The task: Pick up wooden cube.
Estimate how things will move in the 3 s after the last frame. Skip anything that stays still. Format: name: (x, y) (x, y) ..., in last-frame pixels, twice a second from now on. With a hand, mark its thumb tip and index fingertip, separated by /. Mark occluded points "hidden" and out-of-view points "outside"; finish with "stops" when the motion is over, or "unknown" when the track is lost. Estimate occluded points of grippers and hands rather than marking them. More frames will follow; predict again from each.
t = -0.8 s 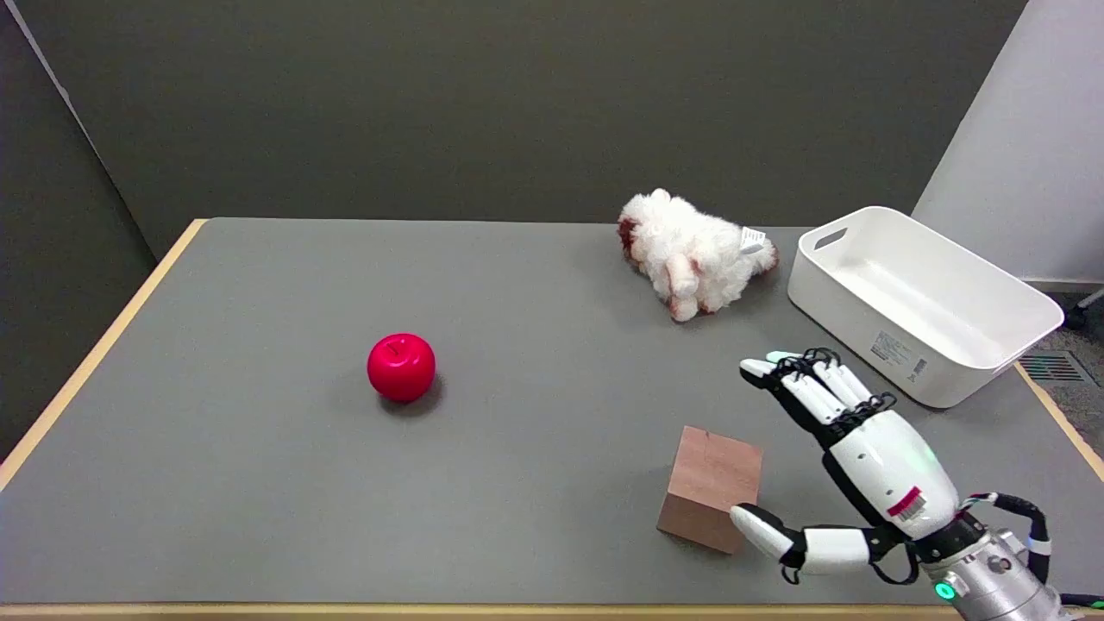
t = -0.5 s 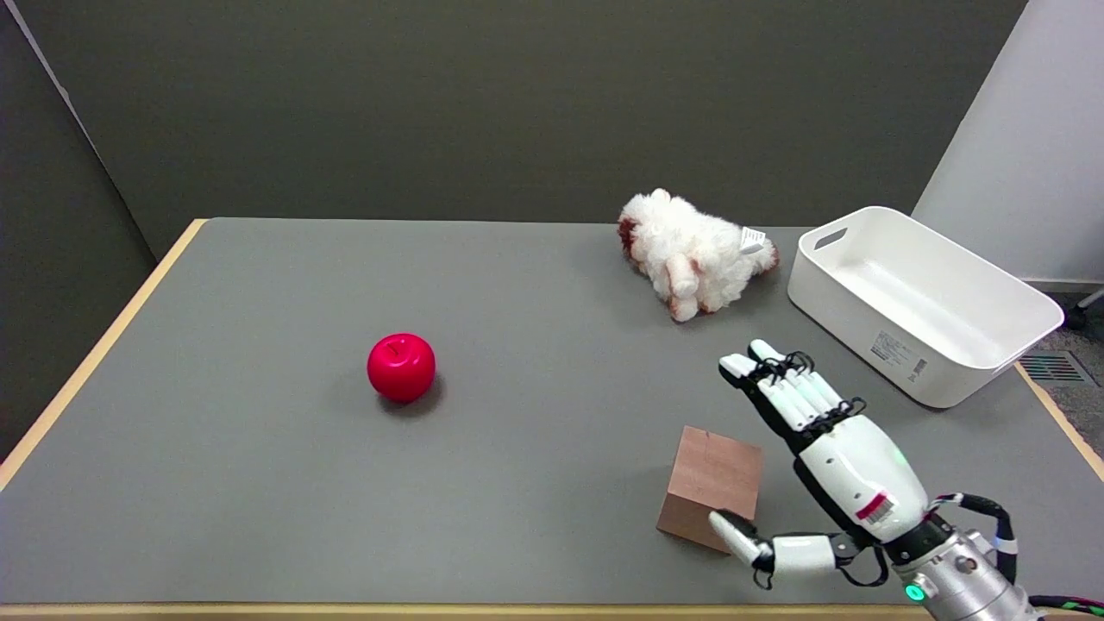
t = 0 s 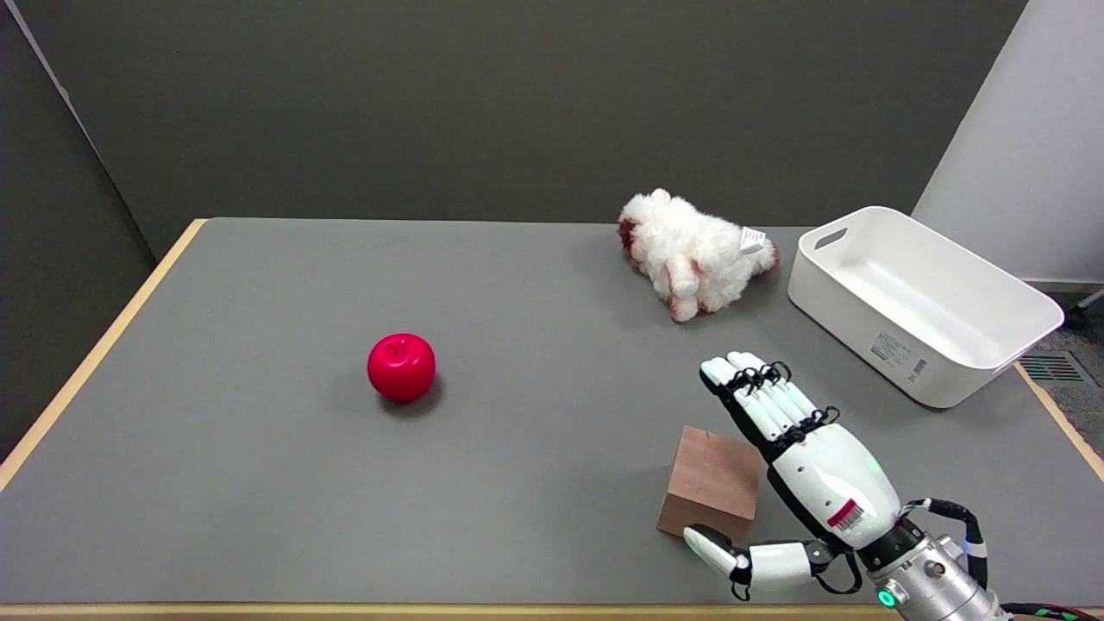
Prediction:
wooden cube: (711, 490) (711, 490) (711, 490) (711, 490) (707, 481) (705, 452) (703, 422)
white robot hand: (687, 533)/(704, 371) (687, 533)/(705, 381) (688, 533)/(702, 390) (680, 516)/(692, 398) (674, 502)/(687, 402) (667, 484)/(686, 380) (660, 466)/(685, 357)

